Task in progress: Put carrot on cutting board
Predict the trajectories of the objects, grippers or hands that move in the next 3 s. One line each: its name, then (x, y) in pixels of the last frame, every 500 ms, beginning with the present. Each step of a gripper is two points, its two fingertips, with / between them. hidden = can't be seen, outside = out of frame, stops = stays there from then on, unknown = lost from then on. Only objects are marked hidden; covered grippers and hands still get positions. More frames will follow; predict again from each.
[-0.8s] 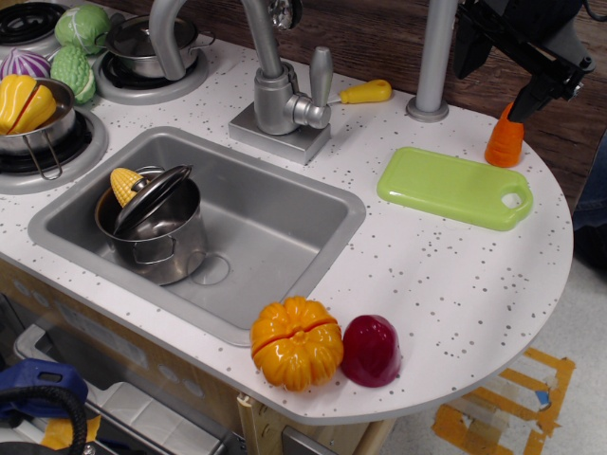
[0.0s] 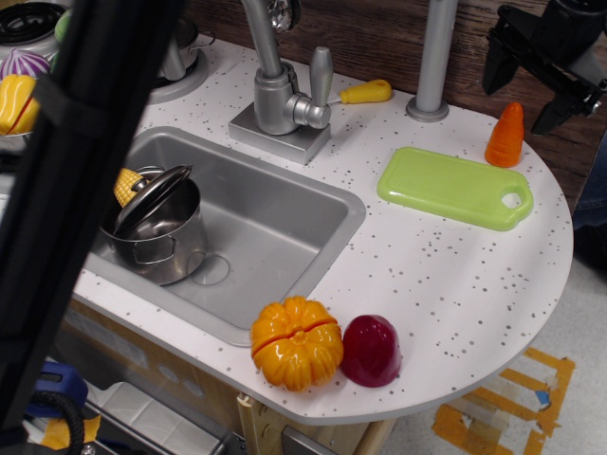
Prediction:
orange toy carrot: (506, 137) (506, 137) (506, 137) (504, 136) (493, 128) (468, 124) (444, 145)
green cutting board: (453, 188) (453, 188) (453, 188) (453, 188) (448, 196) (442, 205) (442, 205)
black robot gripper: (488, 93)/(538, 132) (492, 96)/(536, 134) (483, 102)/(525, 139) (485, 120)/(520, 146) (478, 121)/(507, 143) (453, 116)/(482, 140) (428, 137)/(459, 162)

